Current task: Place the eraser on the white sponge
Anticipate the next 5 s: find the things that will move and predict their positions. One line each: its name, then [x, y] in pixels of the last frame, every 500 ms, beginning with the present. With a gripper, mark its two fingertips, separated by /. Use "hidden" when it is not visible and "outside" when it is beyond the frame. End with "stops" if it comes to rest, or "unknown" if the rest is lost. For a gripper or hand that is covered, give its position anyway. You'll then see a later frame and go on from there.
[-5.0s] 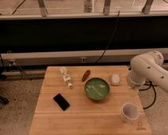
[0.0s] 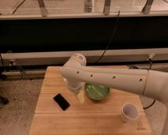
robot's right gripper: [80, 100]/[66, 87] [78, 101]/[63, 88] [75, 101]/[59, 89] [72, 102]/[55, 92] [70, 103]/[53, 95] [70, 104]/[53, 97] [64, 101]/[57, 99] [64, 99]/[63, 99] [64, 100]/[63, 100] [63, 101]/[62, 101] [65, 100]/[64, 100]

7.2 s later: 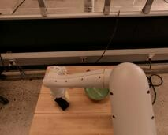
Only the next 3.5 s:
black eraser: [61, 102] [61, 102] [61, 102] [62, 102] [62, 102] [62, 101] [63, 98] [63, 96]
robot's right gripper: [68, 99]/[50, 100] [68, 99]/[50, 101] [68, 99]/[51, 102] [63, 101]/[56, 102] [60, 101]/[59, 101] [61, 99]/[60, 99] [61, 97]/[60, 97] [61, 93]/[60, 93]

